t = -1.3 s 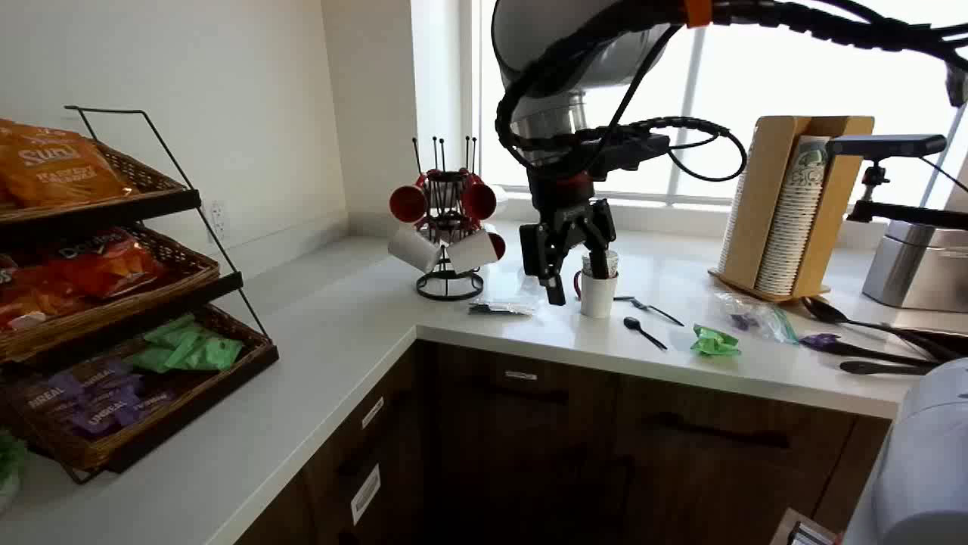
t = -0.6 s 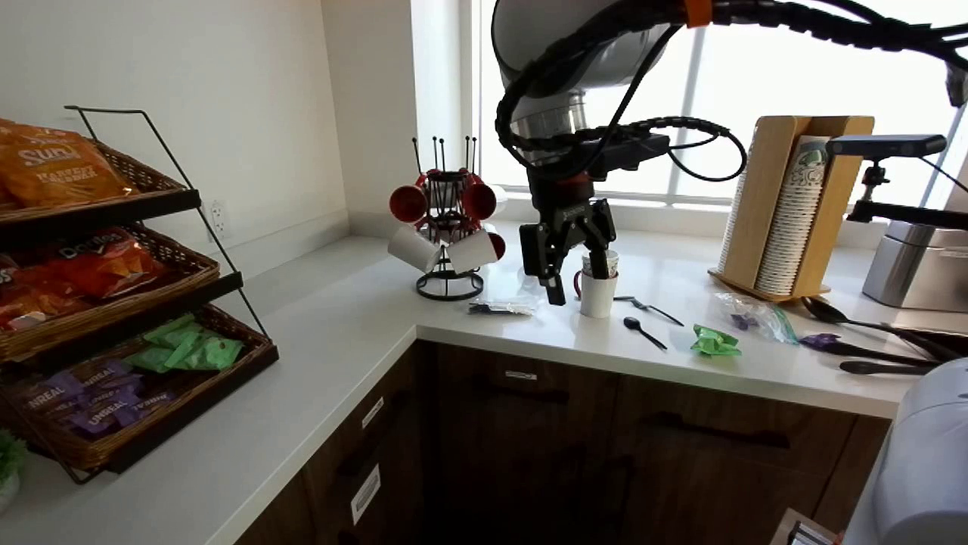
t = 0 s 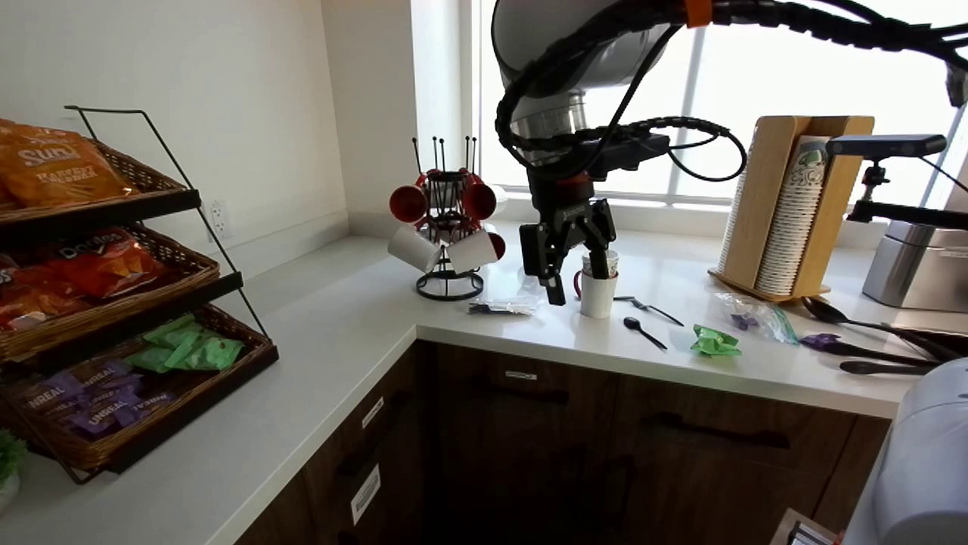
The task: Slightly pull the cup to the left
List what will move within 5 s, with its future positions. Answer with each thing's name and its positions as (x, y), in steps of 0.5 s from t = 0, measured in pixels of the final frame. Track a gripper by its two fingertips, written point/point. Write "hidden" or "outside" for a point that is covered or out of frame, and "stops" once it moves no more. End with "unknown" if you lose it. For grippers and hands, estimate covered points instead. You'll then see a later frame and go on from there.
gripper: (600, 278)/(561, 303) (600, 278)/(561, 303) (600, 278)/(561, 303) (615, 256)/(575, 277) (608, 238)/(575, 258) (583, 225)/(560, 245) (585, 226)/(568, 244) (584, 229)/(567, 247) (578, 235)/(562, 254) (578, 248)/(564, 267) (584, 258)/(571, 277)

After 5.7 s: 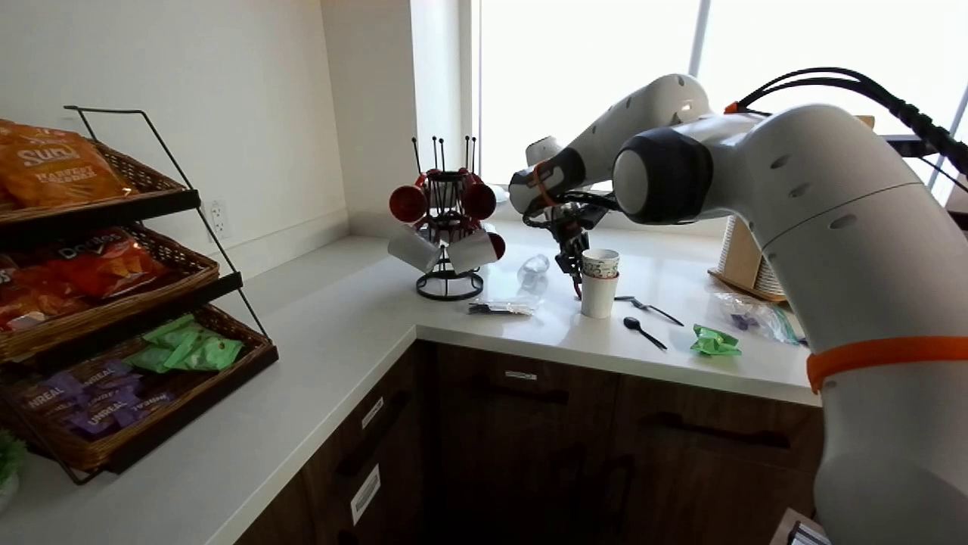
white mug with paper cup inside: (597, 285) (594, 287) (586, 287) (576, 287) (571, 289) (570, 290) (574, 292) stops
gripper: (586, 274)/(580, 283) (583, 277)/(580, 280) (573, 276)/(570, 280) (564, 274)/(560, 278) (556, 277)/(553, 281) (555, 279)/(552, 283) (557, 283)/(555, 287) (558, 281)/(557, 287) (556, 269)/(555, 284) (548, 248)/(538, 270) (552, 221)/(529, 236)

